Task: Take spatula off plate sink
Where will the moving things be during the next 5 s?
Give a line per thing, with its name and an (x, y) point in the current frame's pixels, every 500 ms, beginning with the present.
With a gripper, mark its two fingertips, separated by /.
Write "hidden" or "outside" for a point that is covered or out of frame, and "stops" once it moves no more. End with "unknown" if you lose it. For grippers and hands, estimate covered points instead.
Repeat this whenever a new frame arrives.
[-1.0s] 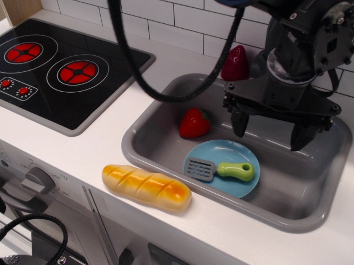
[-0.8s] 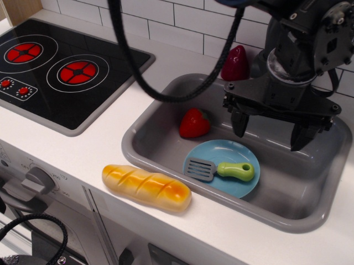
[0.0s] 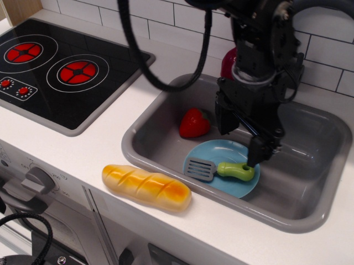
green-handled gray spatula: (220, 170) (220, 170) (220, 170) (220, 170) (220, 170) (218, 170) (227, 147) (260, 161) (282, 177) (292, 180) (291, 174)
black robot gripper: (223, 134)/(252, 166) (233, 136)/(243, 172) (238, 137)/(238, 174) (235, 147)/(231, 183) (232, 153)/(227, 189) (231, 165)/(228, 181) (240, 142)/(241, 154) (260, 153)/(275, 161) (273, 167)/(295, 171) (282, 173)/(303, 175) (280, 168)/(299, 168)

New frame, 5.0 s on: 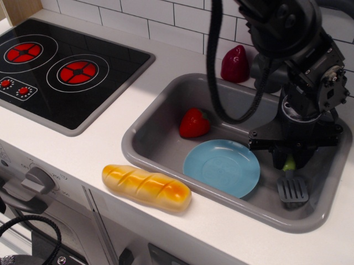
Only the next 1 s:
black robot gripper: (280, 168)/(299, 168) (273, 164)/(305, 163) (278, 147)/(332, 151)

